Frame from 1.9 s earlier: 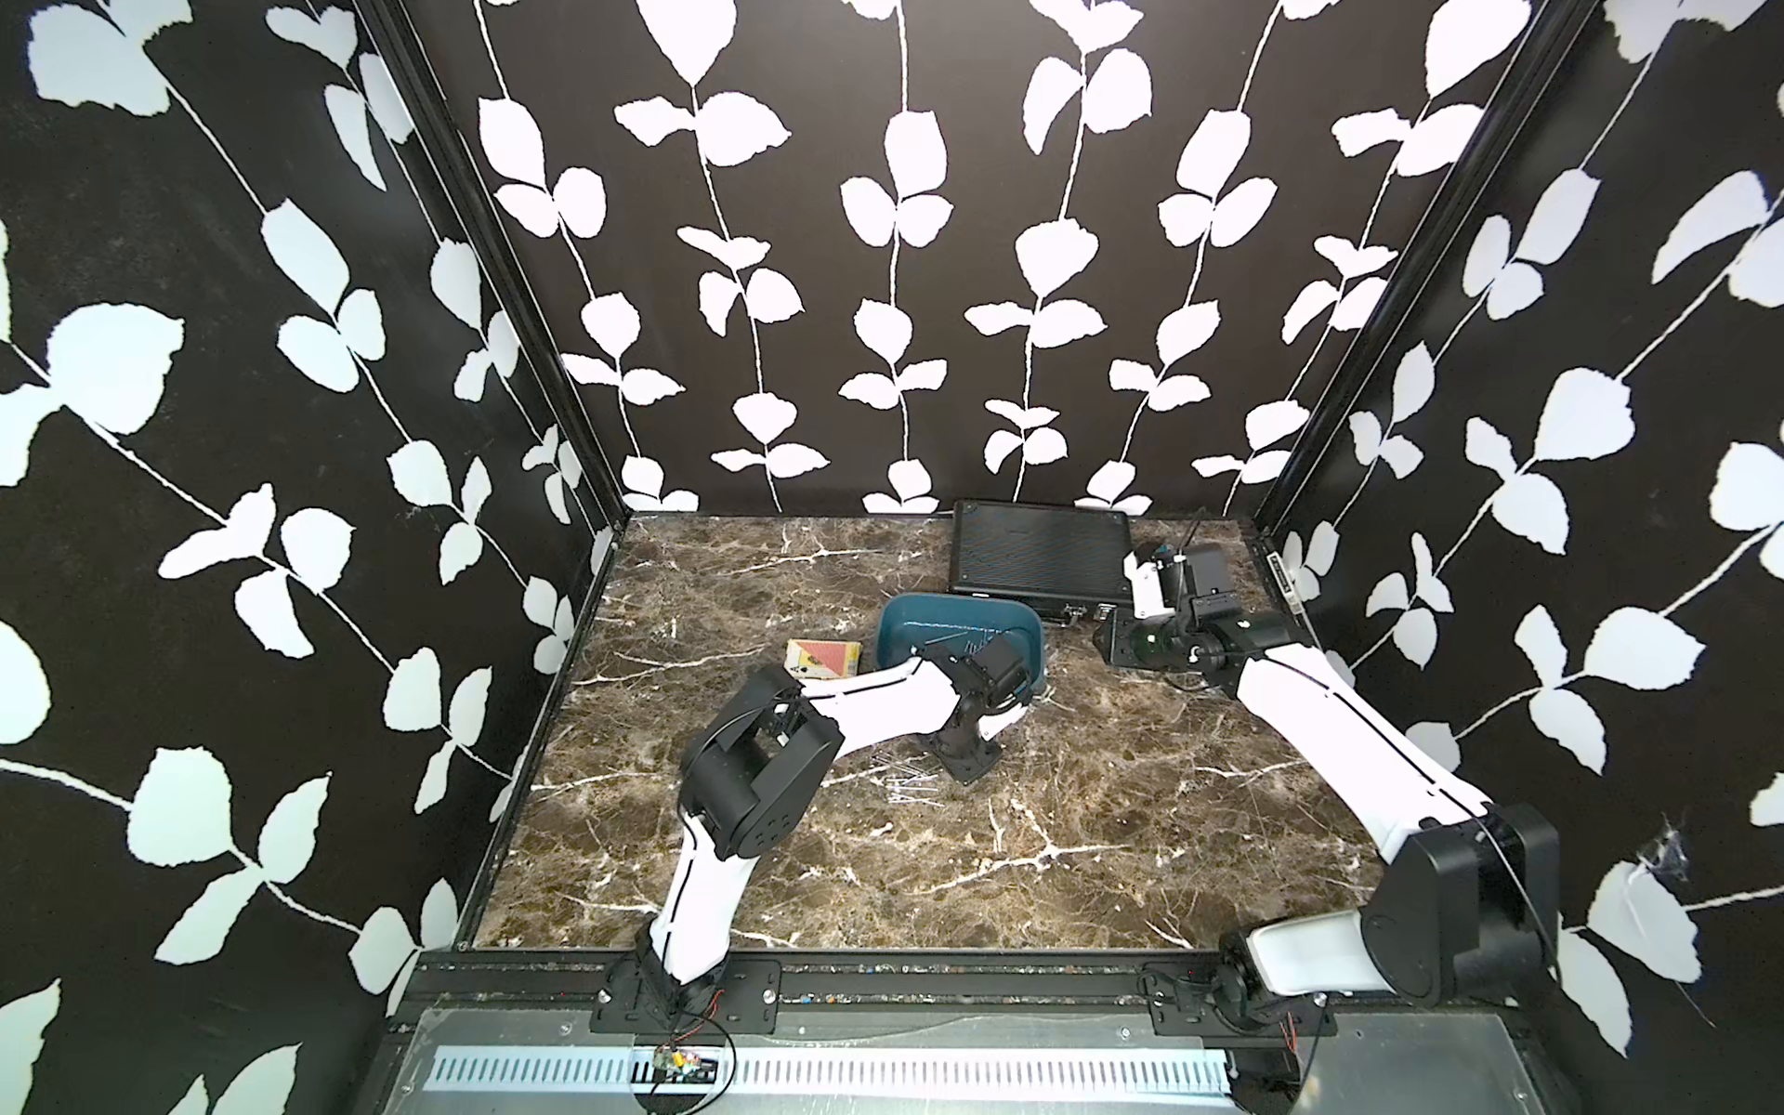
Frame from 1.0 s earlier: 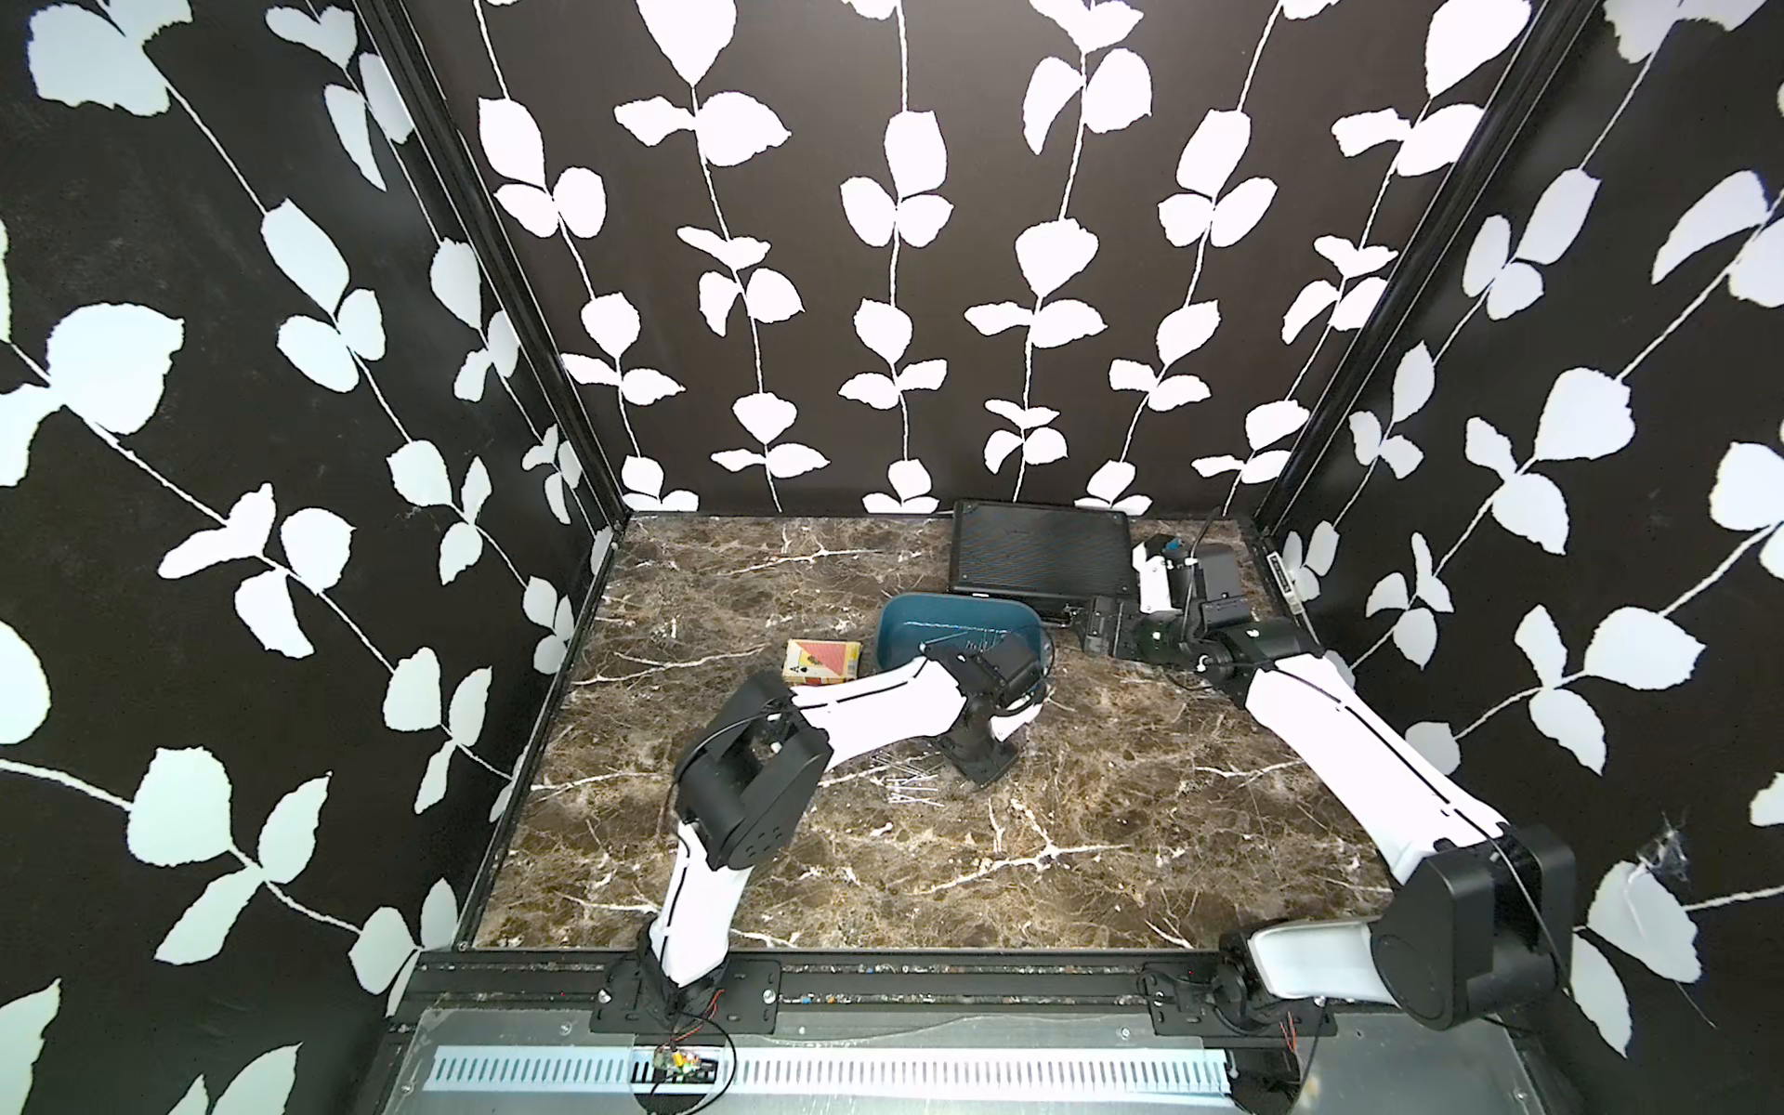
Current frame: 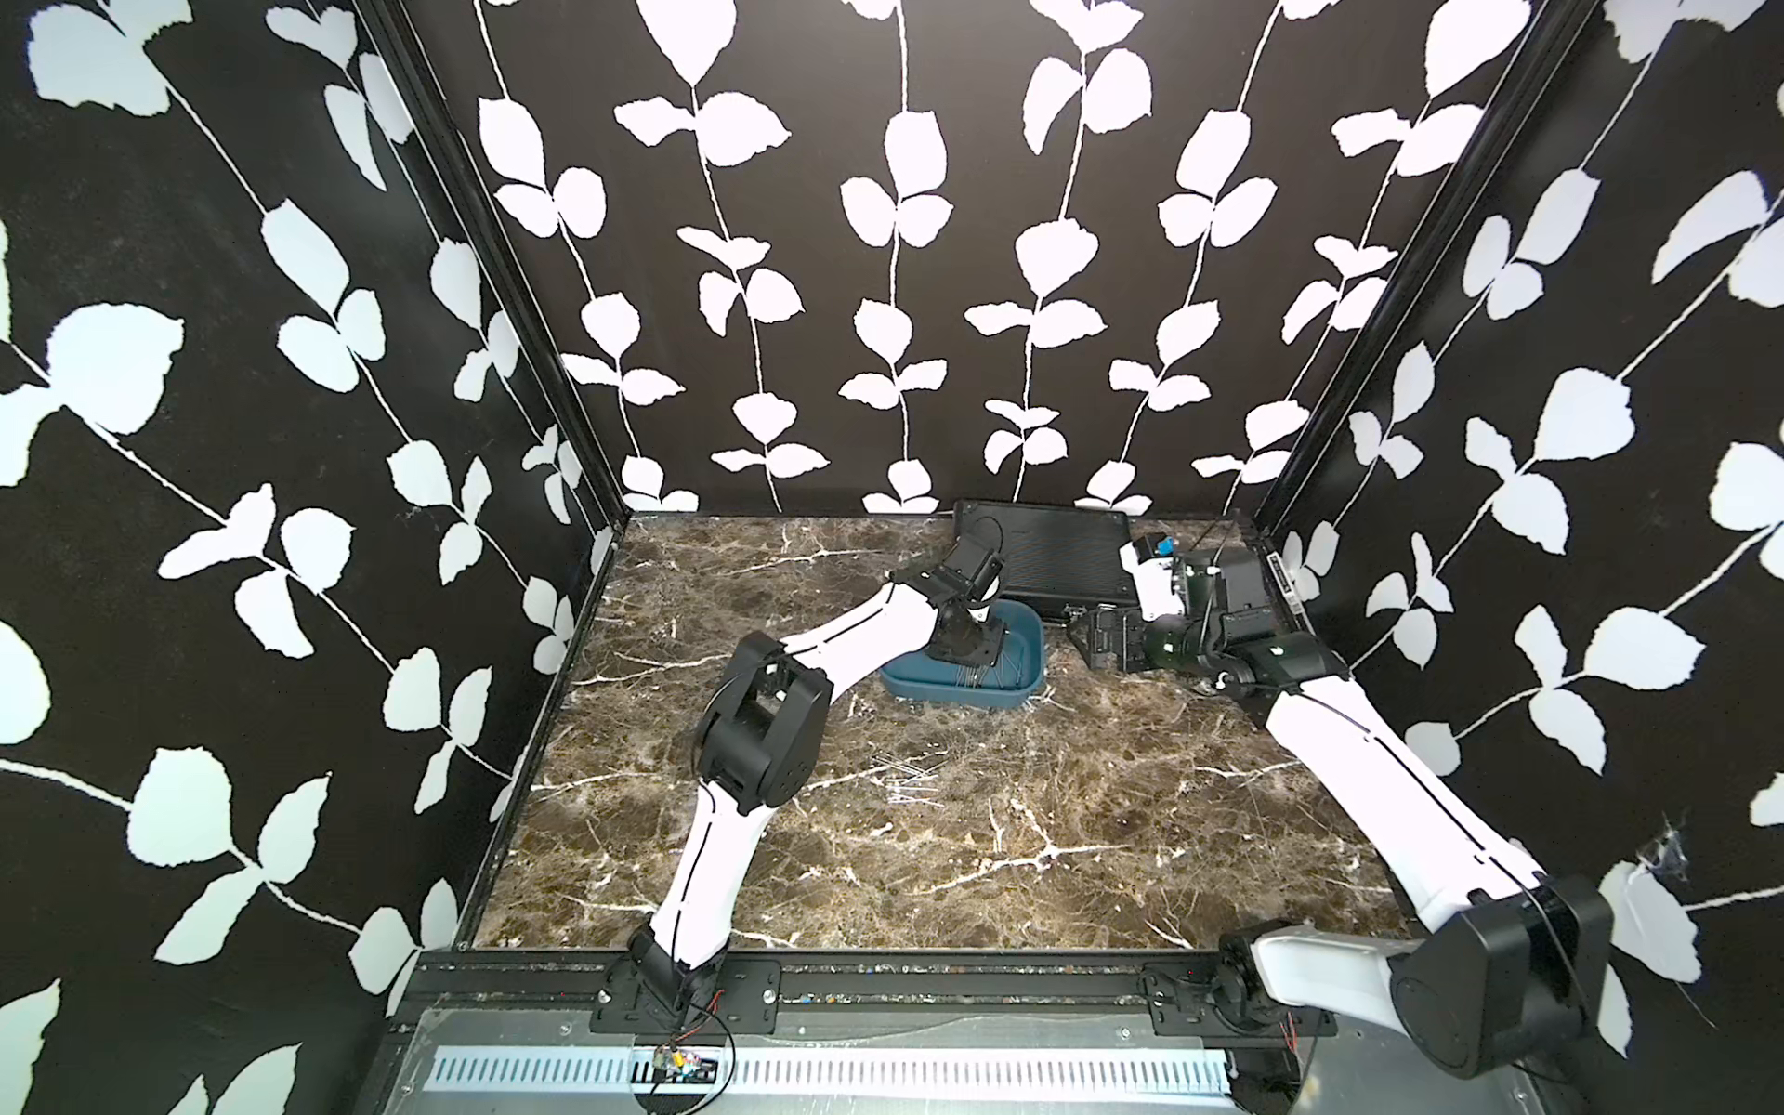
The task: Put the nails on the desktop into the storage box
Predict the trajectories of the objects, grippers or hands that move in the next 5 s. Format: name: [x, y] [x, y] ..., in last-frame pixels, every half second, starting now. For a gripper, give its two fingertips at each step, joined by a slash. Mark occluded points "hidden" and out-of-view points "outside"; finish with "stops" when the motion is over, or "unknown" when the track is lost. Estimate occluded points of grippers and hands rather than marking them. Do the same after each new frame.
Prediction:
thin steel nail: [926, 789] [926, 789] [926, 789] [926, 789] [926, 789] [926, 789] [926, 789] [934, 771] [965, 712] [990, 673] hidden
robot's left gripper: [983, 653]/[983, 653] [973, 657]/[992, 660] [886, 668]/[914, 671] [830, 719]/[860, 719] [799, 724]/[830, 720] [788, 725]/[820, 721] [789, 726]/[820, 721] [792, 726]/[823, 721] [804, 723]/[834, 717] [810, 724]/[840, 717] [808, 740]/[837, 732]
robot's right gripper: [1068, 629]/[1125, 625] [1048, 638]/[1103, 628] [986, 707]/[1027, 667] [944, 799]/[952, 767] [924, 780]/[929, 750] [923, 789]/[925, 766] [923, 779]/[924, 774] [921, 764]/[921, 764] [961, 665]/[961, 665] [991, 646]/[1010, 647] [931, 716]/[948, 696]

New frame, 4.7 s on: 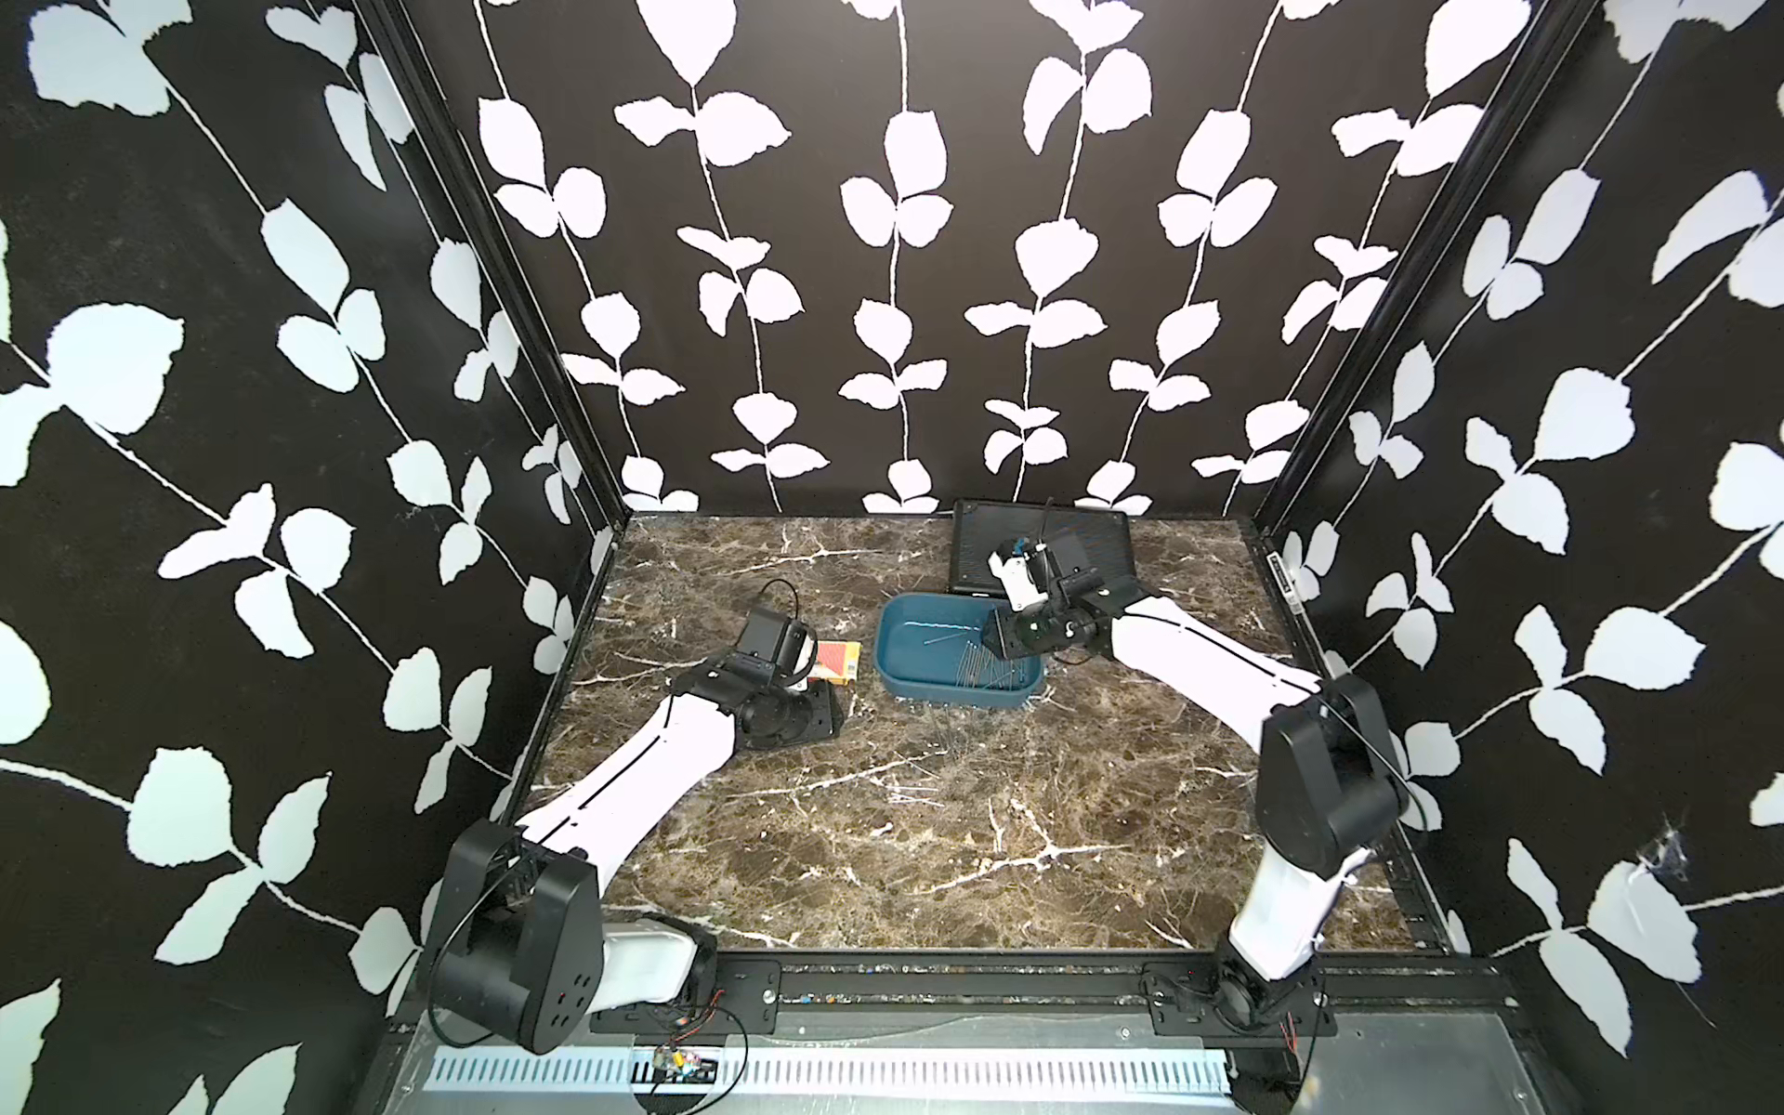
thin steel nail: [990, 741] [990, 741] [990, 741] [990, 741] [990, 741] [990, 741] [990, 741] [990, 741] [1001, 697] [1012, 652] hidden
robot's right gripper: [979, 640]/[997, 637] [936, 734]/[954, 712] [955, 728]/[981, 714] [969, 731]/[993, 721] [969, 735]/[993, 726] [960, 728]/[987, 722] [956, 730]/[983, 725] [979, 731]/[979, 731] [996, 729]/[996, 729] [983, 636]/[983, 636] [983, 645]/[991, 646]

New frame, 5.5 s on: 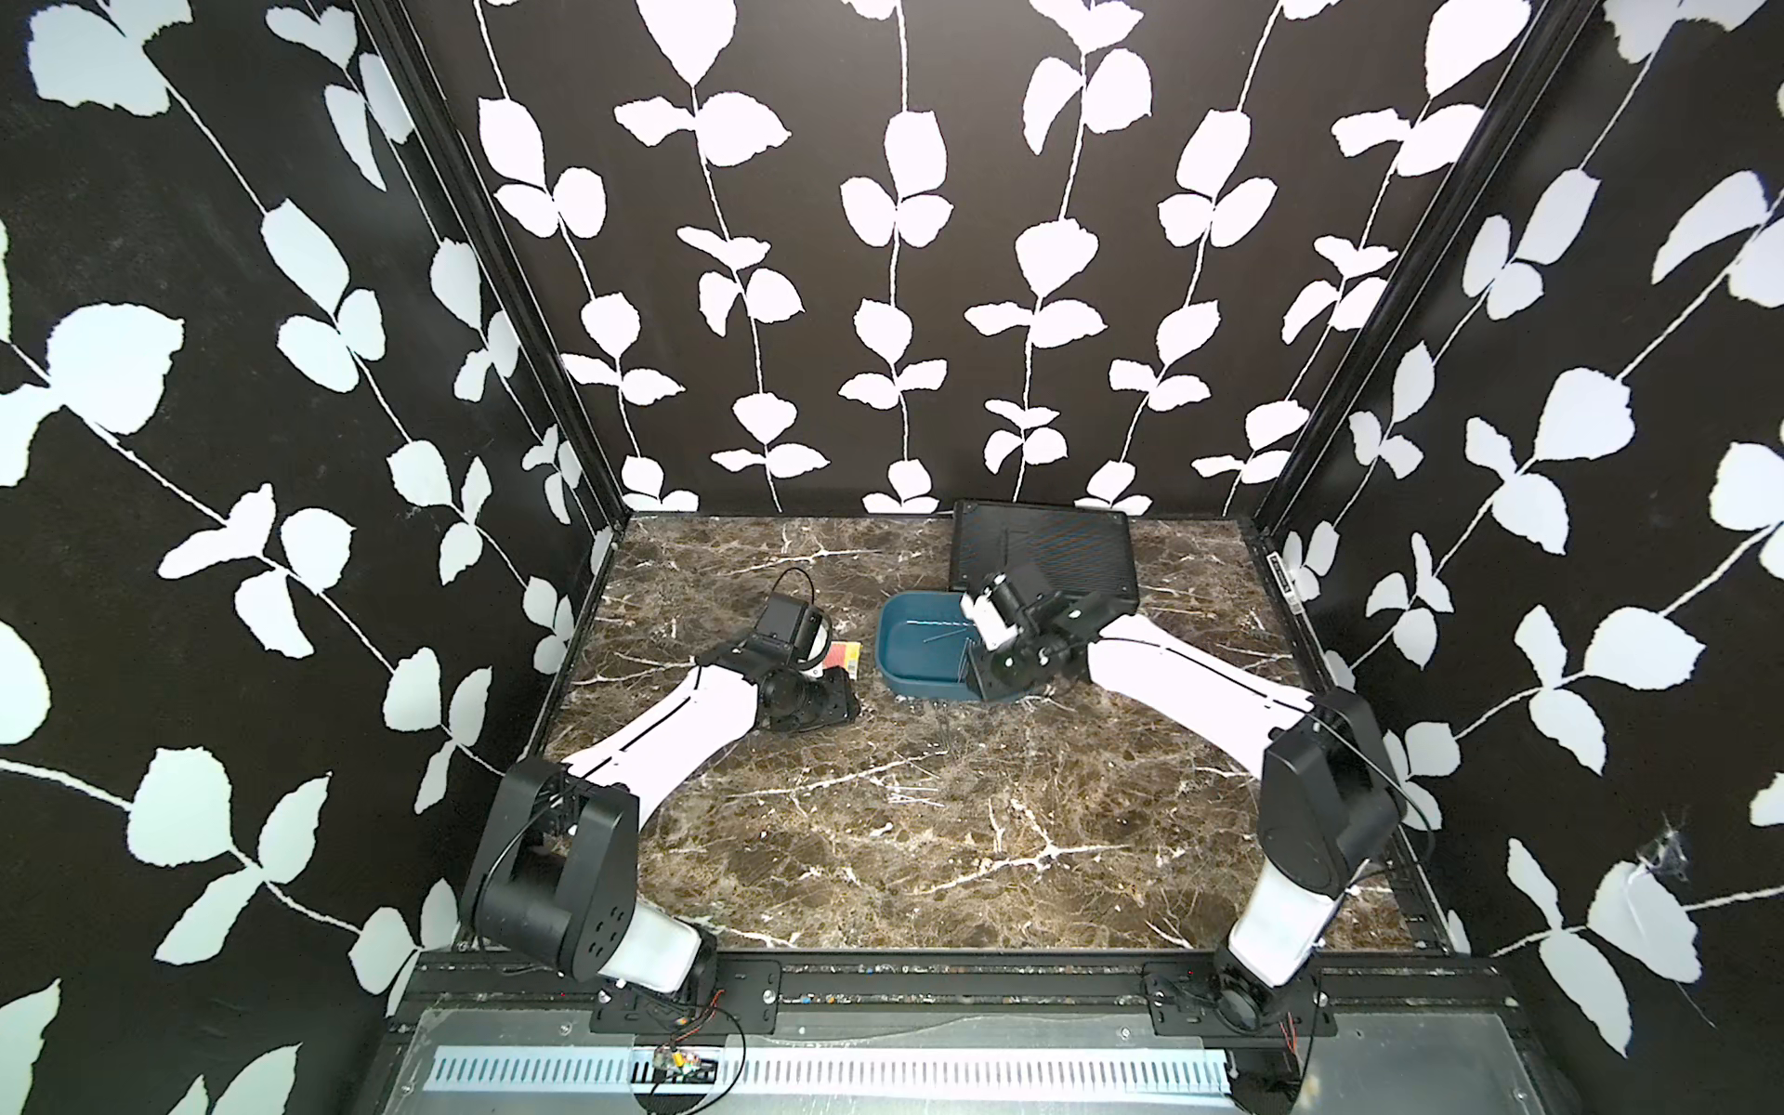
thin steel nail: [964, 741] [964, 741] [964, 741] [964, 741] [964, 741] [970, 748] [992, 755] [999, 690] [993, 666] stops
robot's right gripper: [967, 685]/[981, 682] [948, 733]/[963, 728] [950, 739]/[966, 735] [946, 737]/[962, 733] [944, 732]/[957, 728] [959, 736]/[959, 736] [991, 737]/[991, 737] [995, 645]/[997, 645] [1008, 735]/[1030, 733] [1013, 752]/[1039, 747] [1023, 747]/[1024, 747]

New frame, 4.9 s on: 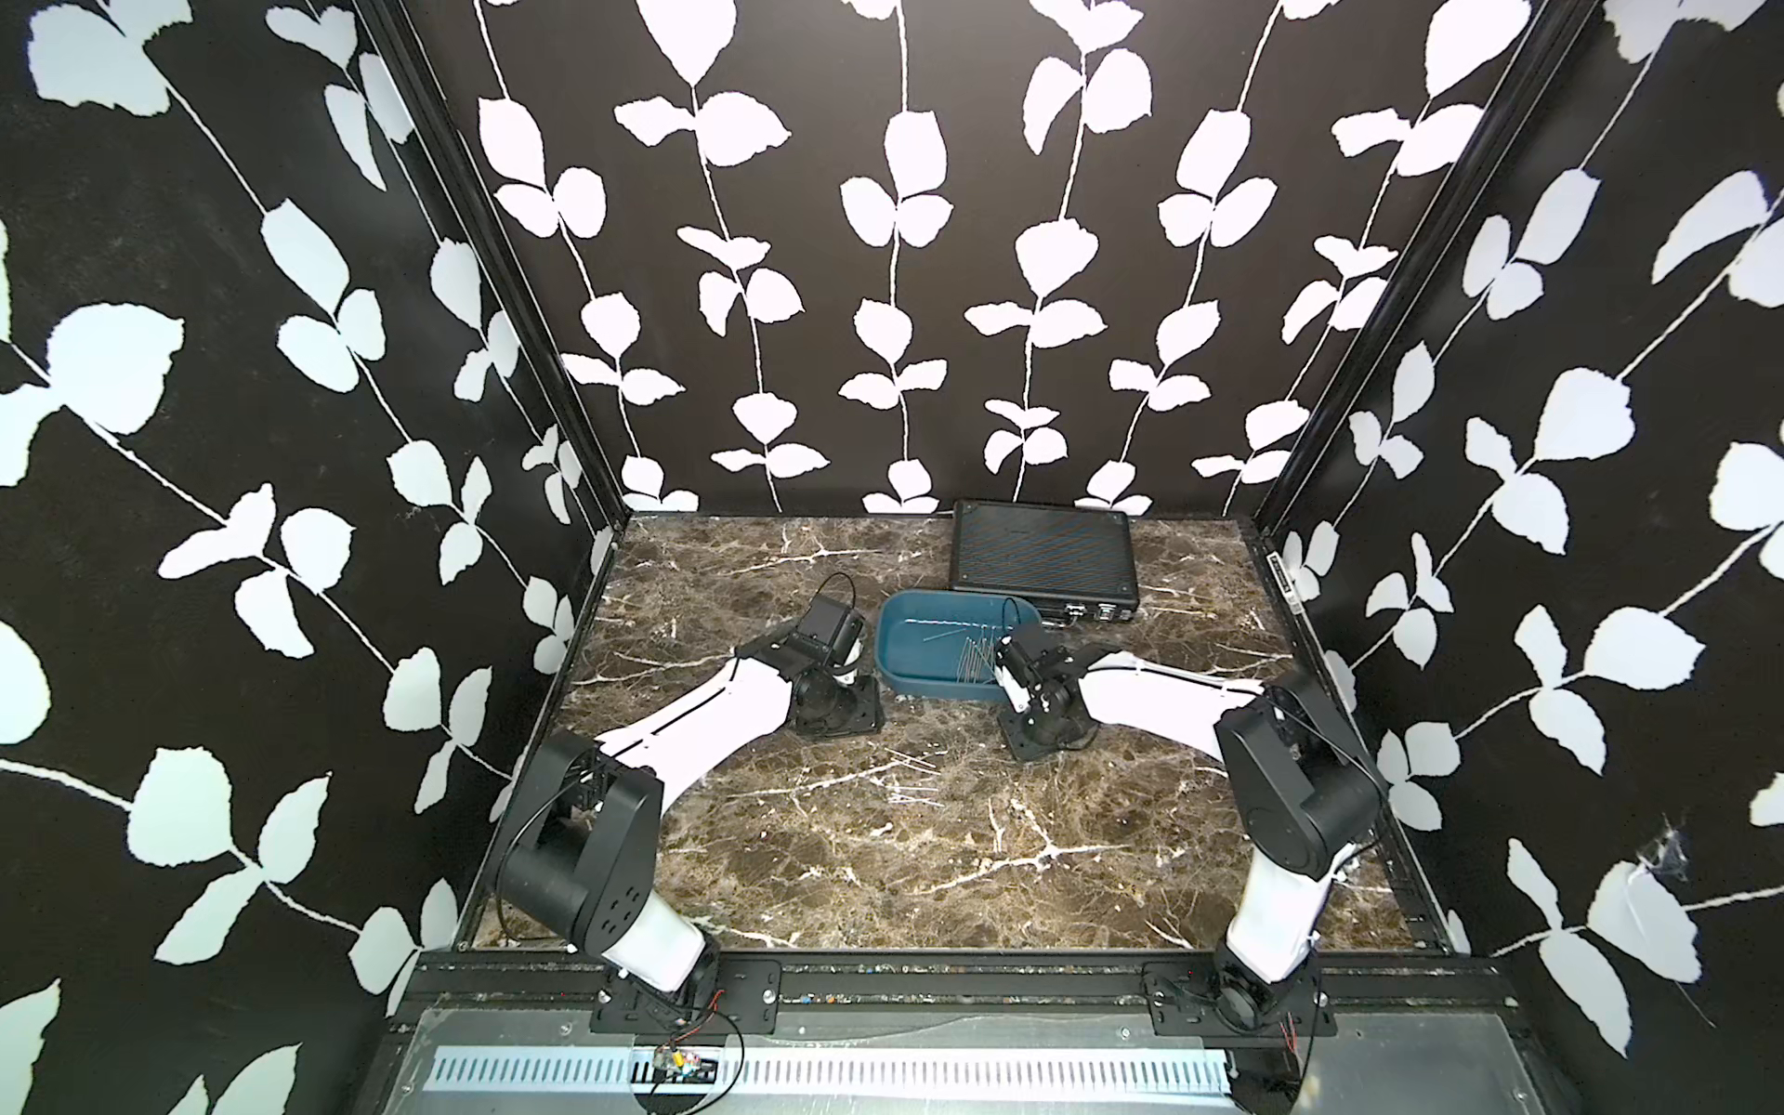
thin steel nail: [1026, 750] [1026, 750] [1017, 672] [1010, 661] hidden hidden hidden hidden hidden hidden hidden
thin steel nail: [909, 767] [909, 767] [909, 767] [909, 767] [909, 767] [909, 767] [909, 767] [909, 767] [909, 767] [932, 718] [970, 676]
robot's left gripper: [850, 725]/[882, 721] [848, 728]/[880, 723] [851, 718]/[882, 714] [836, 716]/[868, 711] [833, 727]/[865, 721] [818, 741]/[850, 731] [807, 747]/[839, 736] [805, 748]/[838, 737] [803, 755]/[835, 745] [809, 746]/[841, 735] [826, 723]/[855, 712]
robot's right gripper: [1023, 748]/[1027, 747] [1023, 754]/[1023, 754] [984, 638]/[984, 638] [997, 655]/[997, 655] [988, 670]/[1001, 667] [928, 755]/[939, 744] [911, 760]/[921, 746] [909, 764]/[920, 749] [908, 756]/[908, 755] [912, 732]/[912, 732] [987, 619]/[987, 619]

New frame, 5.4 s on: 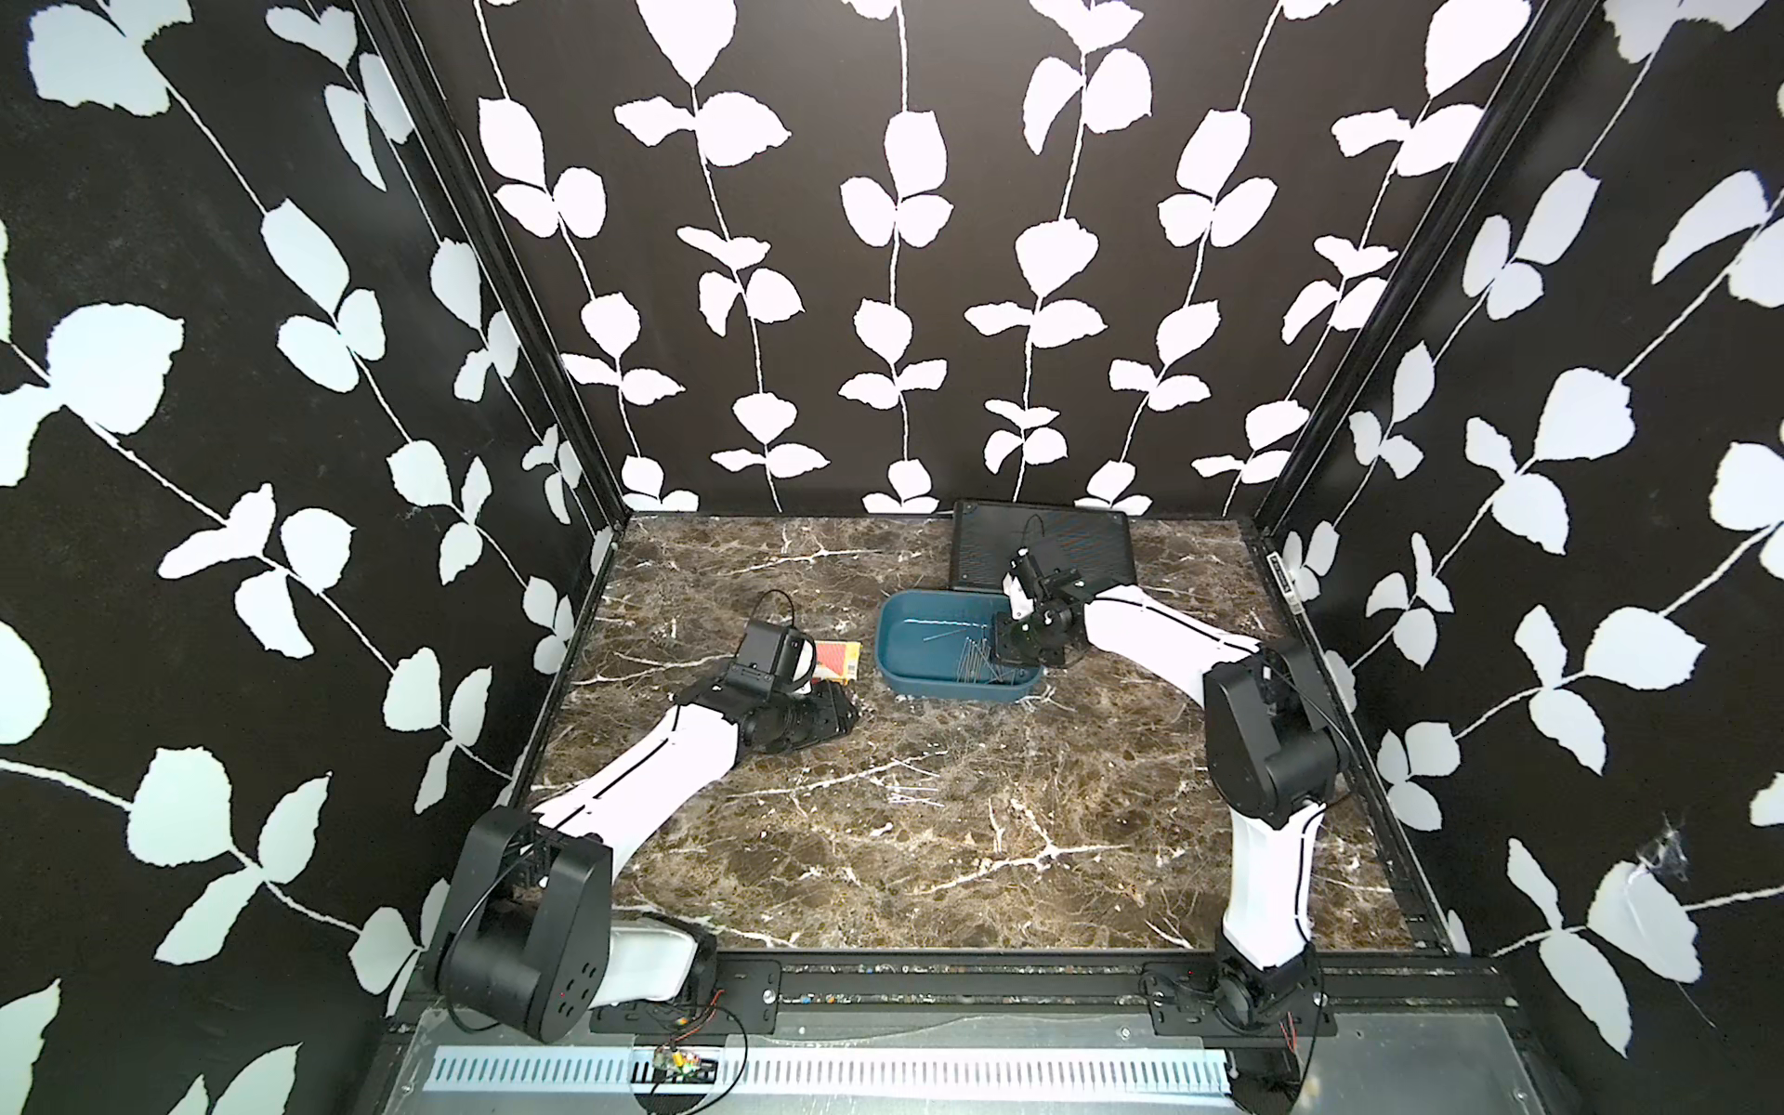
thin steel nail: [911, 783] [911, 783] [911, 783] [911, 783] [911, 783] [917, 781] [942, 754] [984, 693] hidden hidden [995, 661]
robot's left gripper: [825, 726]/[854, 715] [826, 733]/[855, 722] [823, 734]/[853, 721] [808, 747]/[839, 734] [805, 754]/[836, 740] [802, 758]/[834, 745] [805, 752]/[837, 738] [842, 730]/[873, 721] [847, 737]/[878, 730] [840, 747]/[872, 740] [817, 762]/[849, 751]
robot's right gripper: [996, 657]/[996, 657] [995, 658]/[1007, 658] [936, 758]/[946, 748] [910, 781]/[919, 766] [909, 780]/[919, 763] [911, 773]/[911, 773] [943, 710]/[943, 710] [1005, 648]/[1005, 648] [995, 652]/[1004, 654] [943, 762]/[957, 746] [932, 817]/[942, 792]

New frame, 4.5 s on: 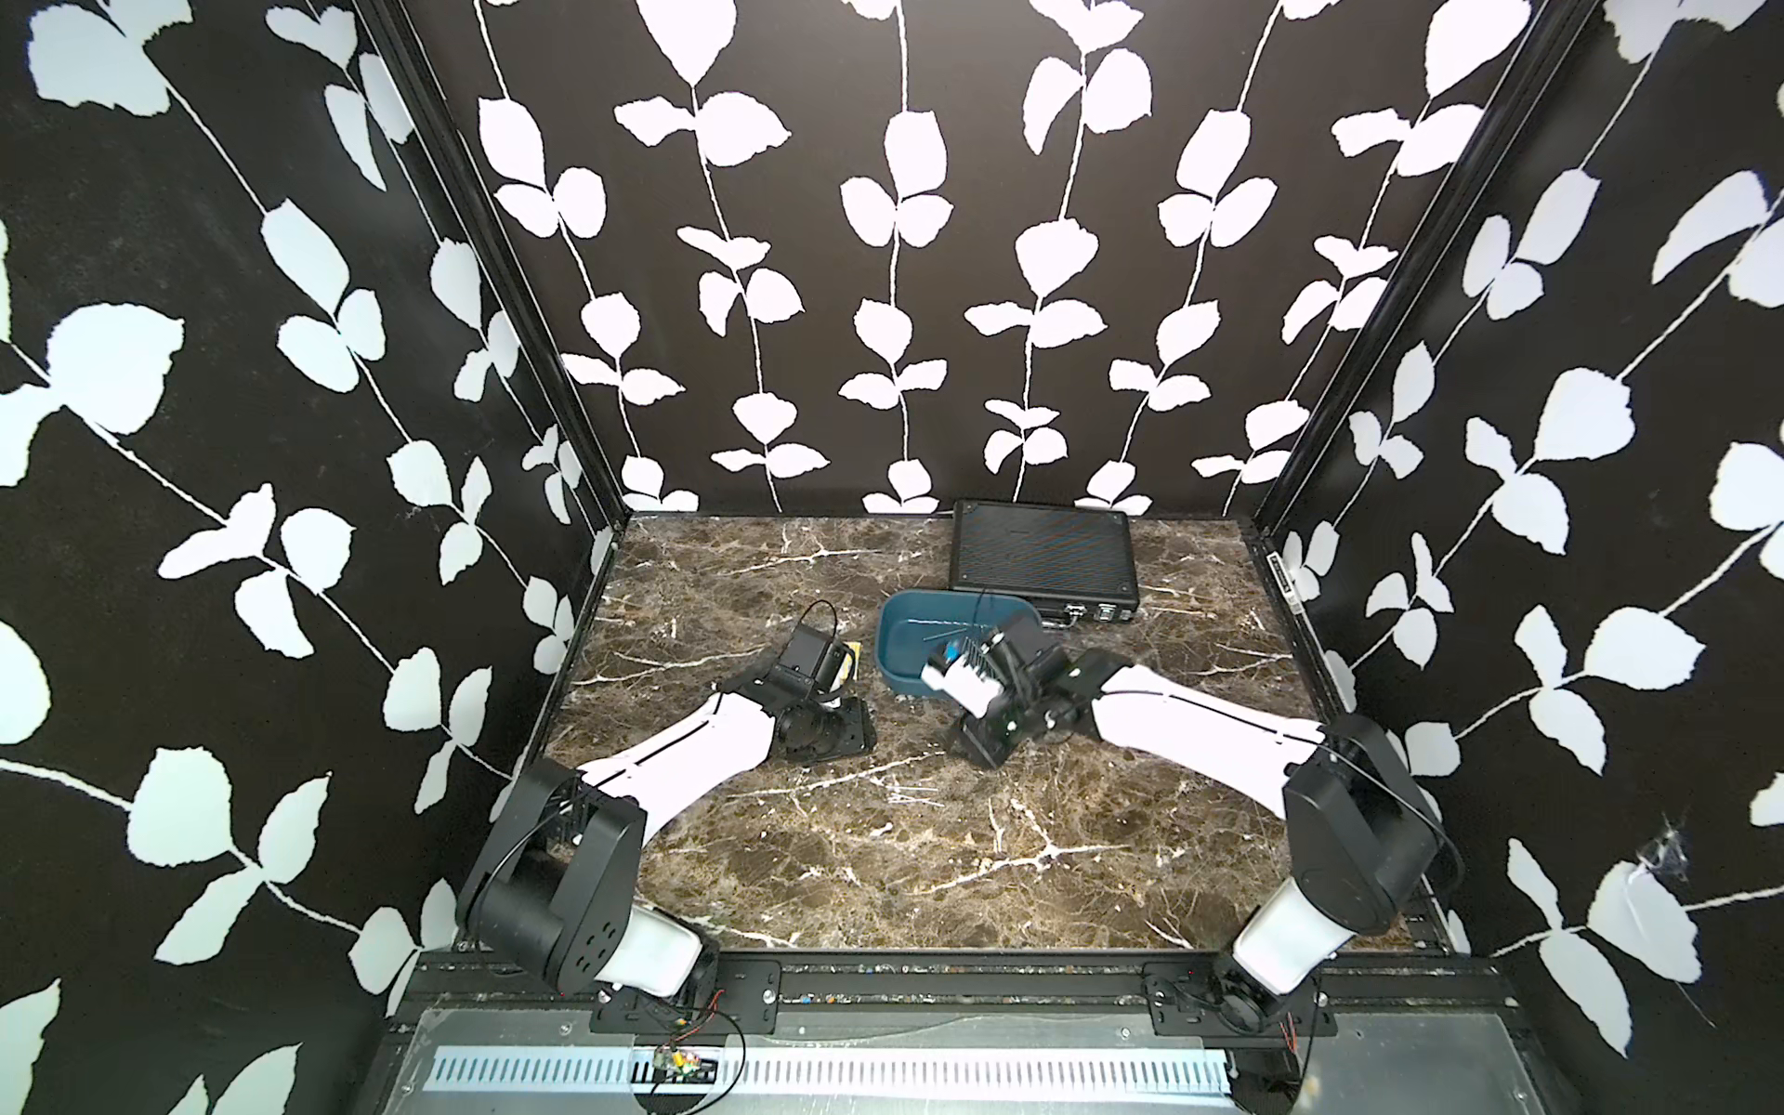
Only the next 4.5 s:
thin steel nail: [914, 800] [914, 800] [914, 800] [914, 800] [916, 795] [951, 737] [1000, 672] [998, 672] hidden [998, 672]
robot's left gripper: [842, 746]/[873, 738] [818, 761]/[850, 751] [810, 765]/[842, 753] stops
robot's right gripper: [945, 752]/[960, 737] [933, 816]/[944, 791] [916, 806]/[925, 781] [901, 798]/[907, 780] [903, 784]/[903, 784] [931, 702]/[931, 702] [1005, 655]/[1007, 654] [964, 671]/[979, 665] [921, 773]/[932, 755] [917, 794]/[925, 775]

